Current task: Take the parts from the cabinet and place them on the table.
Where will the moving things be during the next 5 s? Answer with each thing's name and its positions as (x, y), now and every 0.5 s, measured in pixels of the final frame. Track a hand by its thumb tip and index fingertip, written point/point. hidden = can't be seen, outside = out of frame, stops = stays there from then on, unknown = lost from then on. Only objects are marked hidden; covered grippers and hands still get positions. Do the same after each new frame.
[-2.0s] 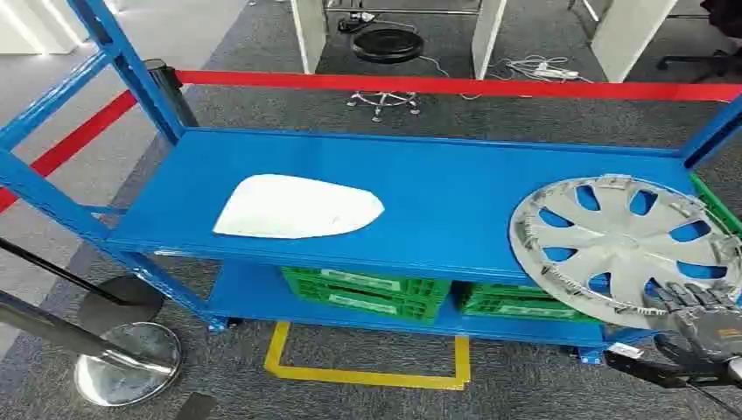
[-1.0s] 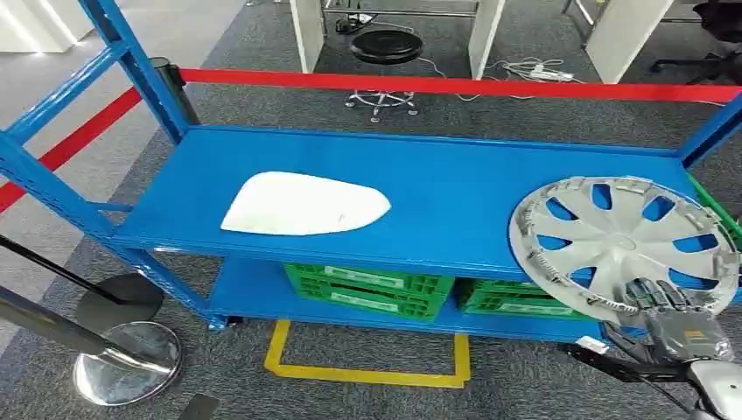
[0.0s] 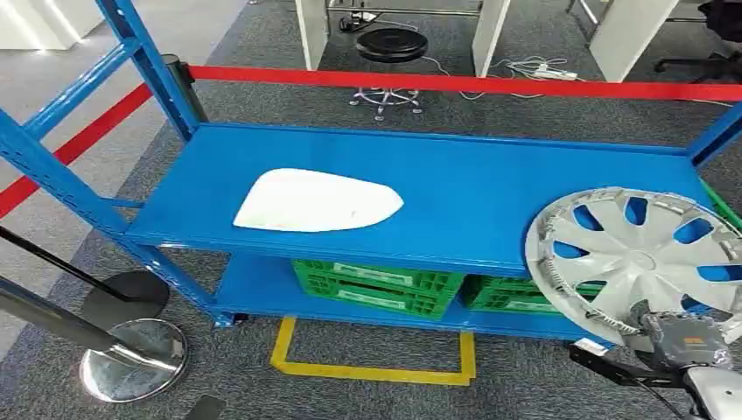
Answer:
silver wheel hubcap: (640, 265) (645, 270) (636, 254) (607, 247) (552, 265) (497, 283) (468, 285) (476, 292) (469, 283) (483, 299) (487, 298)
right robot hand: (633, 326)/(639, 304) (633, 327)/(641, 306) (638, 301)/(650, 278) (622, 272)/(638, 253) (573, 248)/(592, 242) (525, 224)/(546, 232) (501, 216)/(523, 226) (497, 217)/(518, 220) (505, 214)/(527, 207) (509, 214)/(542, 185) (512, 218)/(550, 189)

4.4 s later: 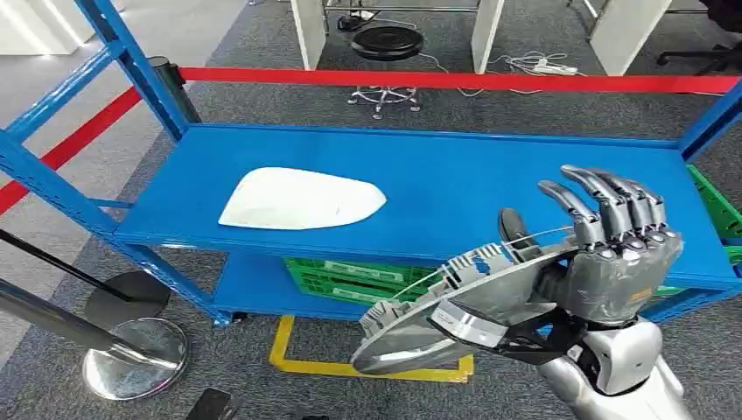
silver wheel hubcap: (482, 299) (486, 298) (490, 298) (494, 299) (522, 308) (566, 318) (579, 323) (591, 328) (601, 332) (601, 338) (606, 341)
right robot hand: (509, 213)/(540, 184) (512, 217)/(548, 188) (514, 221)/(556, 192) (528, 226)/(580, 197) (557, 231)/(624, 203) (585, 233)/(661, 208) (610, 236)/(692, 214) (633, 240)/(720, 221) (646, 243)/(737, 229) (660, 247)/(740, 238) (667, 249)/(740, 244)

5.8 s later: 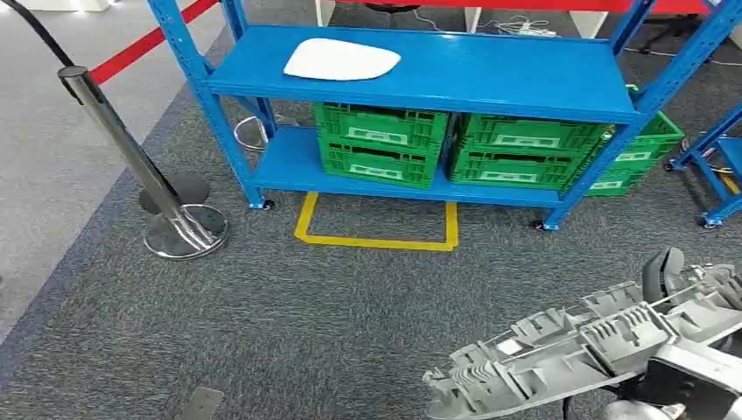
silver wheel hubcap: (598, 346) (610, 346) (609, 352) (619, 364) (636, 380) (652, 395) (663, 409) (671, 413) (675, 414) stops

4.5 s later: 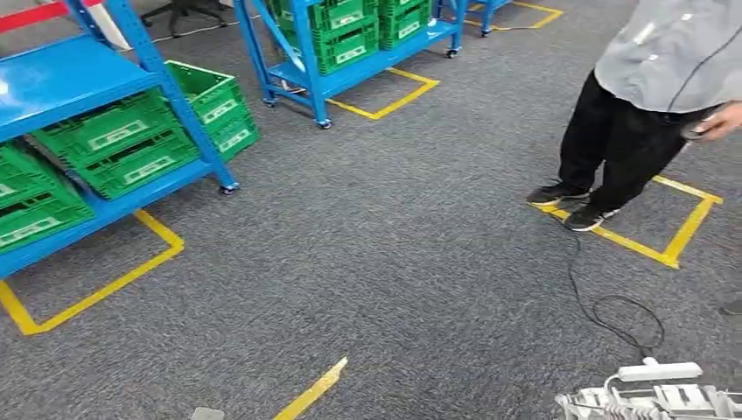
silver wheel hubcap: (678, 414) (678, 415) (687, 413) (699, 412) (708, 412) (716, 411) (723, 409) (727, 404) (723, 396) (718, 381) (706, 361)

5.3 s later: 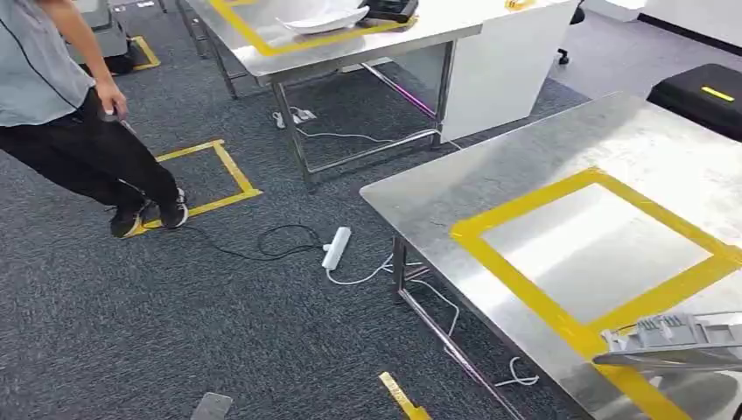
silver wheel hubcap: (700, 346) (690, 325) (689, 315) (685, 309) (680, 303) (663, 279) (614, 234) (527, 212) (459, 190) (415, 174) (387, 167)
right robot hand: outside outside outside outside outside outside (635, 131)/(693, 88) (550, 121)/(586, 73) (474, 97)/(491, 52) (422, 88)/(430, 43) (389, 90)/(396, 45)

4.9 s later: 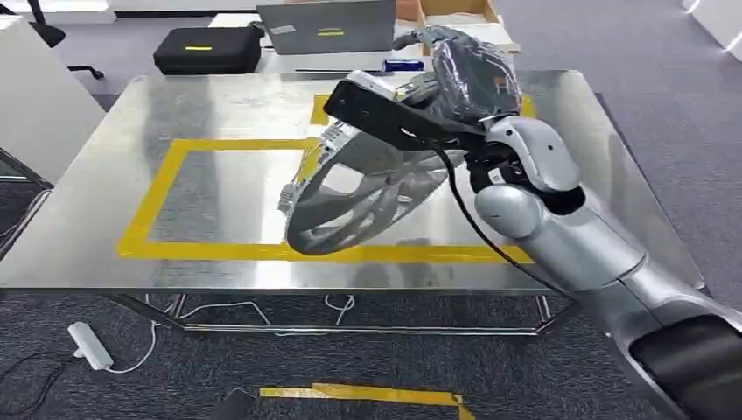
silver wheel hubcap: (388, 167) (382, 168) (375, 168) (371, 168) (371, 166) (372, 163) (372, 159) (373, 154) (372, 152) (371, 150) (355, 147)
right robot hand: (388, 89)/(394, 44) (393, 93)/(401, 49) (397, 97)/(408, 55) (399, 102)/(412, 61) (396, 107)/(409, 68) (382, 109)/(392, 67) (360, 108)/(364, 61) (339, 108)/(336, 56) (338, 106)/(327, 52) (337, 105)/(317, 48) (334, 108)/(318, 54)

